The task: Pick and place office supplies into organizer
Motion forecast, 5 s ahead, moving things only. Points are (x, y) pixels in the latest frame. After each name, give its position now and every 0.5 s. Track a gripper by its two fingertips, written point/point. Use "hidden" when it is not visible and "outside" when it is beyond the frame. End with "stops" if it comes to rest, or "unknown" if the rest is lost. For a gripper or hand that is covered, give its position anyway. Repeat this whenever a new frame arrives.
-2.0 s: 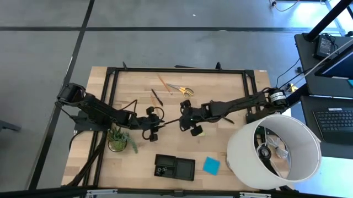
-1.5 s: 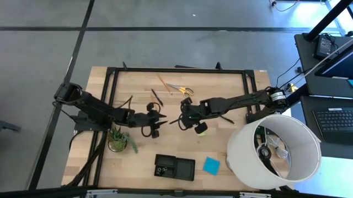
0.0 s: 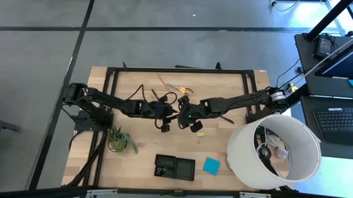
black pen: (177, 117) (177, 117) (177, 117) (175, 119) (170, 125) (167, 145) (168, 155) (169, 157) stops
robot's left gripper: (178, 113)/(178, 117) (178, 114)/(178, 116) (178, 115)/(178, 116) (178, 118)/(178, 119) (176, 123)/(176, 124) (172, 149)/(172, 150) (175, 160)/(174, 161) stops
robot's right gripper: (181, 116)/(180, 113) (180, 115)/(179, 113) (181, 114)/(180, 112) (189, 116)/(186, 108) (194, 113)/(193, 104) (197, 115)/(197, 107) (196, 118)/(196, 110) (196, 122)/(196, 114) stops

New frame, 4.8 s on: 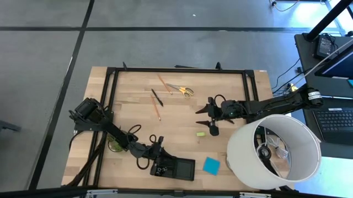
robot's left gripper: (174, 159)/(173, 161) (174, 159)/(173, 161) (174, 159)/(173, 161) (174, 159)/(173, 162) (174, 158)/(173, 162) (173, 152)/(172, 157) (169, 119)/(169, 123) (162, 107)/(164, 110) (162, 108)/(163, 111) (156, 107)/(158, 109) (158, 104)/(161, 106)

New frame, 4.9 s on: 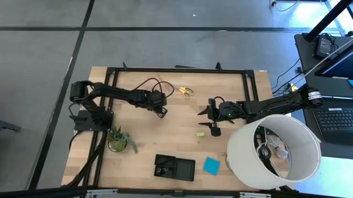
robot's left gripper: (157, 105)/(160, 107) (164, 105)/(167, 107) (165, 106)/(168, 108) (164, 104)/(167, 105) (155, 110)/(158, 111) stops

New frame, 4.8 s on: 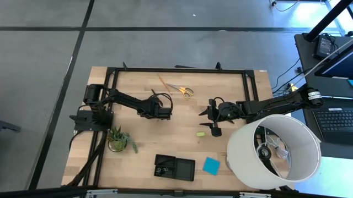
orange pencil: (156, 108) (156, 108) (160, 109) (168, 119) (173, 127) (173, 128) (173, 129) (173, 129) (173, 128) stops
black retractable pen: (157, 97) (157, 97) (165, 98) (175, 104) stops
robot's left gripper: (154, 111)/(158, 111) (154, 112)/(157, 112) (155, 114)/(155, 114) (158, 120)/(158, 120) (170, 125)/(170, 125) (168, 125)/(168, 125) (168, 125)/(168, 125) (169, 125)/(169, 125) (169, 123)/(170, 126) (169, 124)/(170, 129) (169, 115)/(170, 119)
robot's right gripper: (200, 124)/(199, 116) (200, 124)/(199, 116) (201, 125)/(200, 116) (201, 125)/(200, 116) (195, 130)/(195, 122) (191, 131)/(190, 123) (190, 130)/(190, 123) (191, 127)/(191, 125) stops

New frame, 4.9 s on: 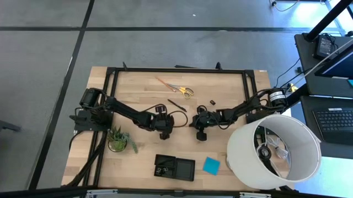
orange pencil: (174, 127) (176, 126) (178, 126) (179, 126) (179, 126) (179, 127) (178, 127) (175, 128) (173, 135) (168, 148) (161, 151)
robot's left gripper: (170, 117)/(170, 122) (174, 115)/(175, 119) (169, 122)/(169, 126) (166, 122)/(167, 126) (165, 122)/(166, 125) (165, 124)/(165, 125) (163, 124)/(163, 124) (161, 120)/(161, 121) (163, 128)/(163, 129) (162, 137)/(162, 137) (154, 141)/(153, 141)
robot's right gripper: (192, 127)/(192, 127) (192, 127)/(192, 127) (192, 127)/(192, 127) (191, 127)/(191, 127) (191, 127)/(191, 127) (191, 128)/(191, 126) (193, 129)/(193, 124) (198, 128)/(198, 123) stops

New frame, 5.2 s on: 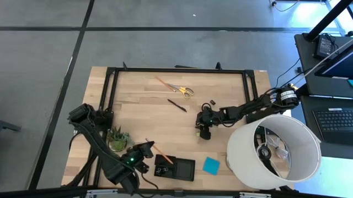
orange pencil: (159, 151) (162, 151) (164, 155) (165, 156) (166, 157) (167, 157) (164, 162) stops
robot's left gripper: (153, 141)/(153, 141) (157, 142)/(156, 142) (161, 147)/(160, 147) (164, 148)/(163, 148) (165, 149)/(163, 148) (167, 151)/(164, 150) (164, 154)/(161, 154) (157, 150)/(154, 150) (152, 137)/(152, 141) (144, 108)/(146, 112) (157, 109)/(158, 113)
robot's right gripper: (195, 128)/(196, 122) (195, 128)/(196, 122) (195, 124)/(196, 119) (195, 124)/(196, 119) (195, 124)/(196, 119) (195, 124)/(196, 119) (195, 124)/(196, 119) (195, 124)/(196, 119) (194, 124)/(195, 118) (188, 121)/(188, 115) (187, 115)/(188, 110)

